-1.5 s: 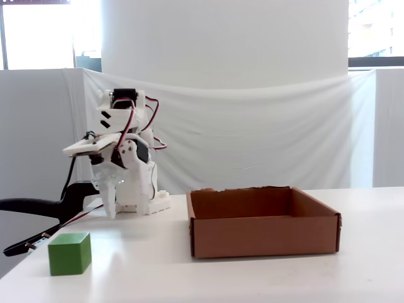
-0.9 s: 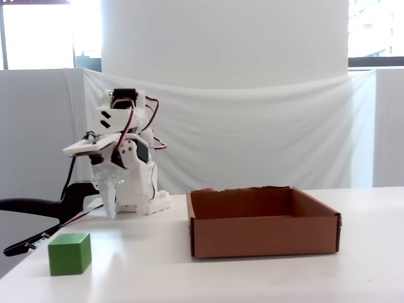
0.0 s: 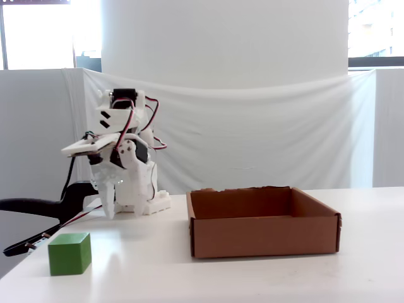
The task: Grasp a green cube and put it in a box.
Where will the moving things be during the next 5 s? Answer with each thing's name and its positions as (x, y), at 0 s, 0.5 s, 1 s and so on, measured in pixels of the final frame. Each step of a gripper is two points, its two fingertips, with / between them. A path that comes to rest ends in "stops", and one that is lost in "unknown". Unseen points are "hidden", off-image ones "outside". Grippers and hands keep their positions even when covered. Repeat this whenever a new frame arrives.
green cube: (69, 254) (69, 254) (69, 254) (69, 254) (69, 254) (69, 254) (76, 251) (83, 249) stops
gripper: (117, 249)/(127, 248) (110, 238)/(126, 237) (71, 214)/(98, 214) (43, 257)/(74, 258) (52, 290)/(81, 290) (53, 302)/(68, 302) (57, 301)/(67, 301) (77, 253)/(86, 253) (66, 267)/(89, 267) (63, 280)/(85, 280) (69, 293)/(81, 293)

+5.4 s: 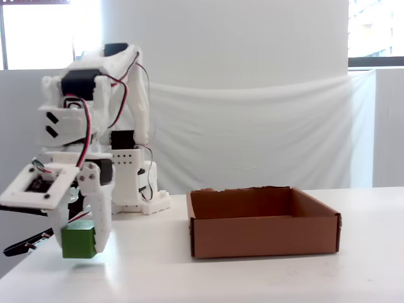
green cube: (81, 239) (132, 208) (189, 189) (238, 204) (255, 230) stops
gripper: (72, 282)/(82, 282) (106, 244)/(115, 243) (184, 222)/(193, 221) (221, 227)/(231, 225) (221, 242)/(233, 240) (191, 215)/(207, 214) (134, 208)/(145, 206) (124, 237)/(132, 236) (123, 247)/(130, 247) stops

